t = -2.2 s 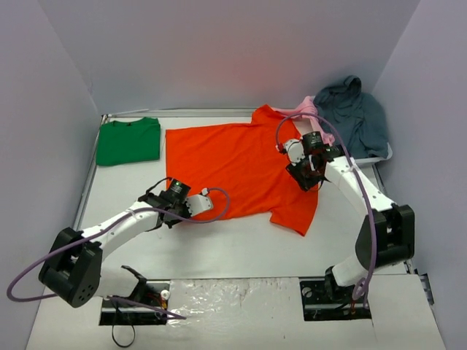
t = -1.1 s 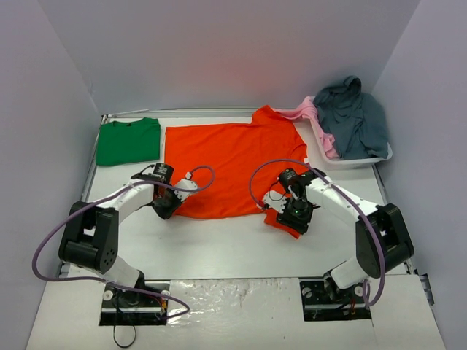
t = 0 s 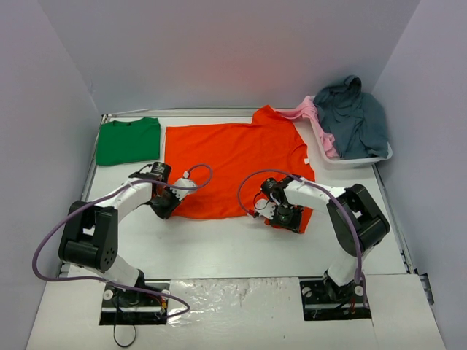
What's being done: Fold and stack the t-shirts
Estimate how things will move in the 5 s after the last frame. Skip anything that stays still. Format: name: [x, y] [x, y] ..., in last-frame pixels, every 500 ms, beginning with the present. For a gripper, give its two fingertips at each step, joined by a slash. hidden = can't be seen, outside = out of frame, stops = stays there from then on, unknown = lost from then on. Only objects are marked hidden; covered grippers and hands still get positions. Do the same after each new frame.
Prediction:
orange t-shirt: [241, 170] [239, 173] [238, 177] [236, 179] [236, 176] [236, 174] stops
robot's left gripper: [167, 218]/[167, 218] [163, 212]/[163, 212] [156, 223]/[156, 223] [155, 225]/[155, 225] [154, 207]/[154, 207] [162, 198]/[162, 198] [152, 185]/[159, 196] [148, 178]/[155, 187] [157, 208]/[159, 212] [159, 212]/[161, 216] [159, 211]/[159, 211]
robot's right gripper: [297, 234]/[297, 234] [298, 233]/[298, 233] [300, 239]/[300, 239] [292, 211]/[292, 211] [288, 189]/[288, 189] [283, 176]/[283, 176] [281, 171]/[285, 167] [290, 165]/[295, 159] [300, 185]/[304, 180] [302, 185]/[307, 180] [304, 194]/[309, 188]

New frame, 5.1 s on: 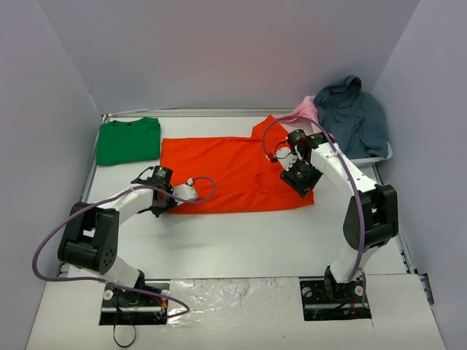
orange t-shirt: [236, 172] [236, 172] [236, 172] [236, 173] [240, 181] [240, 195] [240, 203] stops
robot's left gripper: [159, 211]/[159, 211] [159, 211]/[159, 211] [159, 212]/[159, 212] [159, 212]/[159, 212] [161, 217]/[161, 217] [160, 234]/[160, 234] [154, 232]/[156, 242] [149, 192]/[156, 205] [161, 153]/[169, 158] [160, 163]/[165, 164] [161, 174]/[165, 175]
robot's right gripper: [304, 198]/[309, 192] [311, 214]/[315, 208] [310, 211]/[314, 206] [316, 207]/[316, 207] [322, 214]/[322, 214] [327, 224]/[327, 224] [325, 233]/[330, 224] [315, 193]/[322, 182] [280, 156]/[287, 148] [281, 160]/[288, 153] [285, 159]/[292, 152]

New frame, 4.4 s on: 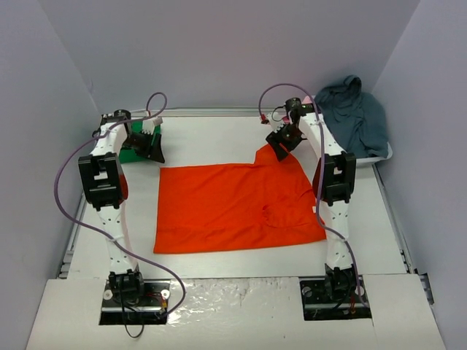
robot's left gripper: [159, 161]/[164, 162] [161, 174]/[165, 175] [160, 170]/[164, 170] [163, 168]/[166, 169] [166, 170]/[166, 170] [166, 173]/[170, 174] [163, 173]/[165, 174] stops
robot's right gripper: [280, 160]/[287, 153] [285, 159]/[292, 152] [285, 160]/[292, 152] [287, 161]/[294, 154] [290, 161]/[297, 155] [286, 149]/[294, 143] [284, 153]/[293, 147] [284, 153]/[292, 147] [274, 144]/[283, 138] [276, 145]/[276, 145] [277, 144]/[277, 144]

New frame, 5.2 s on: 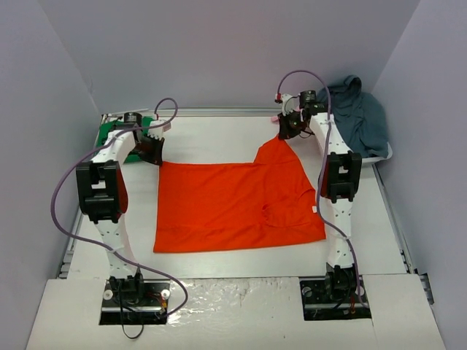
orange t-shirt: [239, 202] [236, 197] [236, 200] [236, 204] [236, 207] [236, 209] stops
robot's left gripper: [162, 165]/[162, 165] [160, 166]/[160, 166] [159, 173]/[159, 173] [158, 184]/[158, 184] [155, 190]/[155, 190] [153, 190]/[153, 190] [154, 195]/[154, 195] [155, 200]/[156, 201] [149, 195]/[157, 201] [142, 186]/[156, 194] [133, 185]/[150, 193]
robot's right gripper: [279, 139]/[279, 139] [281, 140]/[281, 140] [287, 144]/[287, 144] [291, 155]/[291, 155] [293, 168]/[293, 168] [297, 175]/[297, 175] [298, 180]/[298, 180] [295, 196]/[296, 195] [289, 197]/[296, 189] [274, 198]/[274, 198] [267, 213]/[267, 213]

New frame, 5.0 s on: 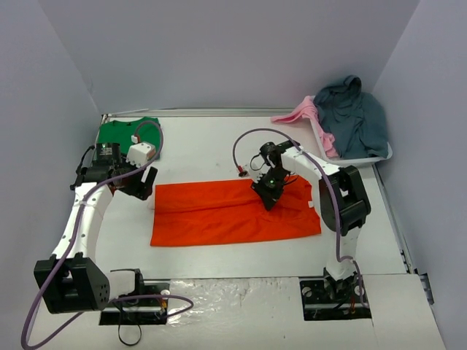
robot's right gripper: [267, 212]/[267, 212] [261, 223]/[261, 223] [256, 217]/[258, 214] [266, 201]/[269, 196] [271, 198]/[274, 194] [268, 211]/[270, 206] [266, 222]/[268, 218] [266, 222]/[268, 217] [270, 218]/[272, 213] [271, 211]/[275, 206] [271, 208]/[275, 203]

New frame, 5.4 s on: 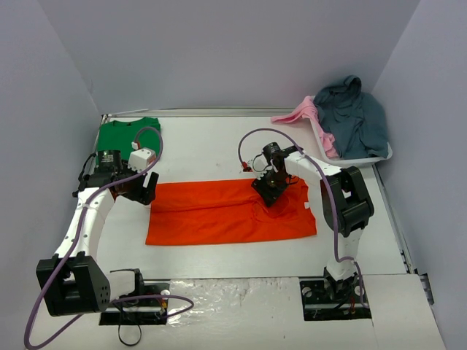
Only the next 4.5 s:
robot's right gripper: [268, 207]/[272, 202] [265, 208]/[268, 204] [268, 207]/[269, 205] [271, 200]/[271, 200] [272, 204]/[272, 204] [270, 210]/[270, 210] [267, 218]/[268, 216] [264, 215]/[269, 209] [263, 211]/[268, 205] [265, 205]/[265, 205]

